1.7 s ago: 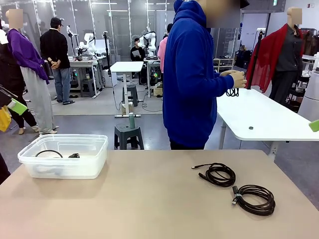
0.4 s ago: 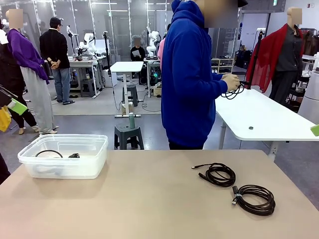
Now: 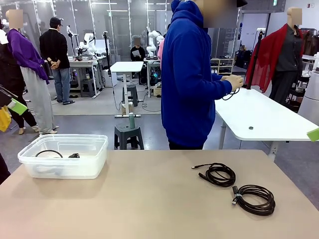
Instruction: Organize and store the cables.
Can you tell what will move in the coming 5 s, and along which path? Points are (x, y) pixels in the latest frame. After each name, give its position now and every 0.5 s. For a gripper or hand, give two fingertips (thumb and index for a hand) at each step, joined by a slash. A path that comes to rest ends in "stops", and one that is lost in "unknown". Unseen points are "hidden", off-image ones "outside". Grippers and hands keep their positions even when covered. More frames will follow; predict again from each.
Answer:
coiled black power cord: (231, 90) (227, 93) (228, 94) (226, 97) (225, 100) (217, 101) (214, 106) (214, 105) (210, 114) (192, 121) (196, 136)
hand on the left: (241, 77)/(243, 80) (241, 80)/(243, 85) (241, 86)/(243, 89) (238, 93)/(238, 101) (225, 97)/(227, 101) (212, 99)/(210, 103) (201, 104)/(204, 109) (198, 106)/(200, 110) (193, 113)/(196, 116) (180, 125)/(181, 127) (172, 135)/(176, 139)
hand on the right: (232, 77)/(238, 81) outside outside (228, 94)/(231, 99) (229, 95)/(227, 99) (222, 95)/(216, 99) (224, 99)/(214, 102) (218, 98)/(212, 103) (214, 108)/(211, 115) (195, 116)/(197, 123) (192, 125)/(187, 130)
robot's right gripper: outside/(311, 137) (317, 123)/(306, 134) stops

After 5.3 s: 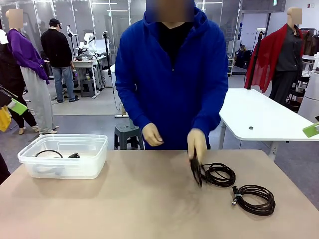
coiled black power cord: (196, 169) (201, 201) stops
coiled black USB cable: (217, 175) (217, 175) (217, 175) (217, 175) (217, 175) (217, 175) (217, 175) (208, 164) (195, 147) (169, 138) (145, 130)
hand on the left: (161, 140)/(163, 143) (128, 138)/(127, 142) (142, 148)/(139, 153) (146, 149)/(144, 154) (151, 149)/(149, 155) (174, 149)/(174, 155) (225, 147)/(230, 155) (200, 155)/(212, 159) (185, 143)/(197, 140) (164, 133)/(169, 131) (147, 124)/(144, 130)
hand on the right: (191, 157)/(199, 162) (182, 199)/(193, 199) (201, 162)/(205, 172) (205, 156)/(208, 163) (209, 150)/(212, 154) (212, 143)/(215, 146) (216, 134)/(218, 139) (216, 137)/(217, 139) (208, 134)/(210, 139) (189, 133)/(190, 138) (166, 129)/(168, 136)
robot's right gripper: (318, 122)/(306, 133) (318, 122)/(306, 133) (318, 122)/(306, 133) (318, 122)/(306, 133) (315, 123)/(303, 134) (284, 134)/(271, 143) (255, 144)/(241, 154) (233, 163)/(216, 172) (221, 177)/(202, 184) (213, 190)/(191, 195) (209, 199)/(186, 205)

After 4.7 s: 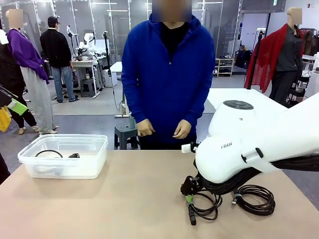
coiled black power cord: (202, 203) (202, 203) (202, 203) (202, 203) (202, 203) (202, 203) (202, 203) (203, 198) (204, 191) (205, 184) (206, 185)
coiled black USB cable: (152, 138) (140, 125) (148, 109) (160, 93) (169, 90) (174, 91) (171, 94) (170, 95) (171, 93) (172, 91) (174, 92)
hand on the left: (153, 130)/(150, 134) (142, 120)/(140, 127) (147, 108)/(147, 115) (156, 95)/(159, 102) (165, 89)/(166, 96) (169, 91)/(172, 97) (166, 92)/(167, 99) (164, 91)/(166, 99) (164, 90)/(168, 97) (163, 89)/(169, 96) (168, 90)/(170, 97)
hand on the right: (175, 134)/(173, 137) (160, 126)/(165, 136) (166, 105)/(165, 117) (179, 81)/(166, 93) (171, 86)/(173, 94) (182, 83)/(176, 95) (175, 88)/(172, 98) (172, 90)/(171, 99) (172, 88)/(172, 98) (172, 86)/(173, 97) (177, 85)/(173, 97)
robot's right gripper: (211, 193)/(189, 199) (207, 200)/(184, 205) (205, 200)/(182, 205) (204, 199)/(181, 203) (202, 199)/(179, 204) (200, 201)/(178, 206) (194, 204)/(182, 206) (189, 207)/(189, 207) (192, 203)/(187, 203) (192, 187)/(189, 188) (193, 188)/(189, 189)

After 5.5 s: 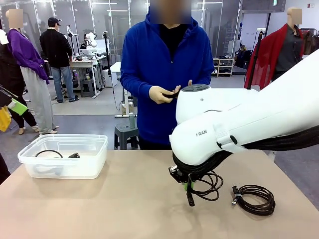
coiled black power cord: (202, 185) (176, 182) (156, 189) (147, 196) (145, 200) stops
coiled black USB cable: (175, 94) hidden (177, 97) (179, 100) (184, 95) (183, 97) hidden (183, 98) (181, 98) stops
hand on the left: (173, 93)/(172, 100) (170, 91)/(170, 98) (176, 93)/(178, 100) (179, 96)/(180, 104) (184, 92)/(186, 99) (183, 93)/(185, 100) (180, 93)/(182, 100) (178, 95)/(178, 102) (180, 95)/(179, 105) (181, 95)/(180, 101) (177, 94)/(179, 99)
hand on the right: (190, 81)/(178, 87) (189, 88)/(181, 94) (181, 93)/(181, 101) (184, 97)/(184, 103) (191, 98)/(187, 100) (189, 97)/(186, 100) outside (184, 90)/(184, 101) (184, 91)/(183, 100) (184, 92)/(181, 100) (182, 95)/(181, 101)
robot's right gripper: (191, 188)/(187, 189) (166, 185)/(162, 185) (144, 192)/(140, 192) (136, 199)/(132, 199) (141, 198)/(122, 197) (142, 190)/(119, 189) (159, 170)/(134, 171) (186, 151)/(163, 155) (224, 153)/(203, 161) (232, 159)/(213, 169) (232, 159)/(213, 169)

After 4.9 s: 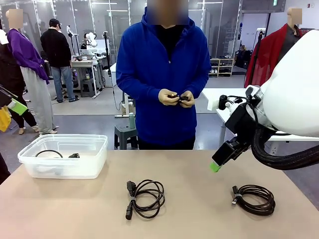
coiled black USB cable: (178, 99) (179, 97) (182, 96) (181, 95) (179, 95) (177, 95) (180, 93) (183, 92) (212, 94) (226, 95) (237, 96)
hand on the left: (176, 94)/(178, 99) (177, 94)/(179, 99) (180, 94)/(183, 97) (181, 94)/(183, 98) (170, 96)/(175, 100) (169, 100)/(169, 103) (173, 98)/(175, 101) (176, 97)/(180, 99) (210, 97)/(208, 103) (229, 94)/(227, 99) (243, 90)/(244, 94)
hand on the right: (181, 96)/(181, 102) (183, 93)/(180, 101) (189, 96)/(182, 100) (184, 95)/(182, 100) (188, 94)/(183, 98) (184, 90)/(177, 97) (181, 89)/(180, 96) (178, 89)/(182, 96) (206, 90)/(214, 94) outside outside
robot's left gripper: (24, 111)/(16, 100) (29, 116)/(21, 105) (66, 142)/(57, 131) (90, 160)/(79, 148) (102, 181)/(88, 170) (113, 186)/(96, 176) (112, 187)/(96, 177) (121, 196)/(101, 189) (128, 205)/(103, 202) (133, 197)/(109, 196) (140, 193)/(116, 195)

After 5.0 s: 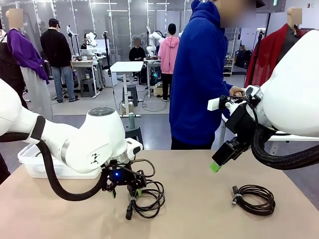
coiled black power cord: (145, 200) (145, 200) (145, 200) (144, 200) (144, 197) (139, 183) (135, 177) (132, 175) (120, 161) (94, 140) (68, 130)
coiled black USB cable: (237, 96) (239, 96) (231, 95) (195, 96) (163, 97) (163, 97) (178, 98) (187, 98) (188, 101) (186, 98) (187, 97)
hand on the left: (243, 90)/(244, 94) (245, 90)/(246, 94) (229, 87)/(230, 92) (196, 90)/(195, 95) (165, 92)/(163, 98) (164, 92)/(164, 98) (178, 92)/(179, 98) (189, 92)/(190, 99) (189, 93)/(189, 99) (186, 92)/(185, 98) (188, 92)/(185, 96)
hand on the right: outside outside (239, 91)/(242, 95) (202, 91)/(202, 97) (171, 91)/(168, 99) (172, 92)/(171, 100) (187, 92)/(187, 102) (197, 94)/(196, 104) (197, 101)/(193, 106) (195, 95)/(193, 101) (195, 92)/(192, 101)
robot's left gripper: (140, 193)/(116, 195) (139, 196)/(116, 197) (136, 199)/(124, 199) (135, 198)/(129, 199) (134, 198)/(131, 198) (131, 176)/(127, 176) (125, 171)/(121, 170) (126, 172)/(122, 171) (112, 154)/(108, 153) (86, 133)/(83, 132) (64, 125)/(60, 124)

